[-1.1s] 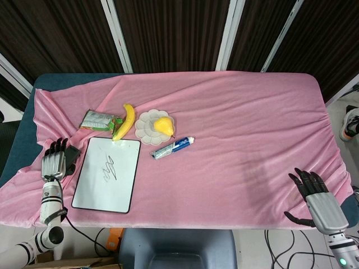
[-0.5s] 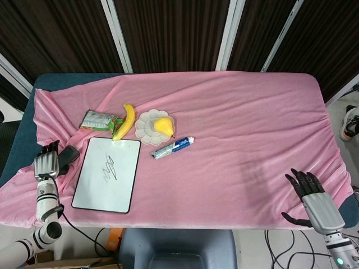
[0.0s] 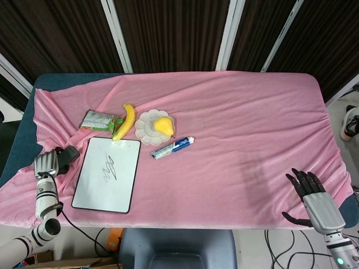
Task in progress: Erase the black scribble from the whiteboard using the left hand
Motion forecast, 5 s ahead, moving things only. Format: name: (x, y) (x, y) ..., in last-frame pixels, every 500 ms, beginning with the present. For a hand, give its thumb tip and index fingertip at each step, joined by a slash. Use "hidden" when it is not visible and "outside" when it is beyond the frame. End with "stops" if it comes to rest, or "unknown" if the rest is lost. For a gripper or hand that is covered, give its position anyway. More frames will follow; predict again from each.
dark gray whiteboard eraser: (67, 156) (73, 154) (103, 184) (111, 182) (113, 177) (110, 167) (104, 157) (97, 152) (111, 167) (107, 166) (67, 149)
left robot hand: (67, 165)/(61, 149) (74, 163)/(67, 146) (100, 194)/(99, 174) (107, 192)/(108, 171) (109, 187)/(109, 166) (108, 177)/(105, 158) (103, 167)/(99, 148) (97, 161)/(91, 143) (108, 177)/(105, 157) (104, 177)/(102, 156) (67, 159)/(60, 141)

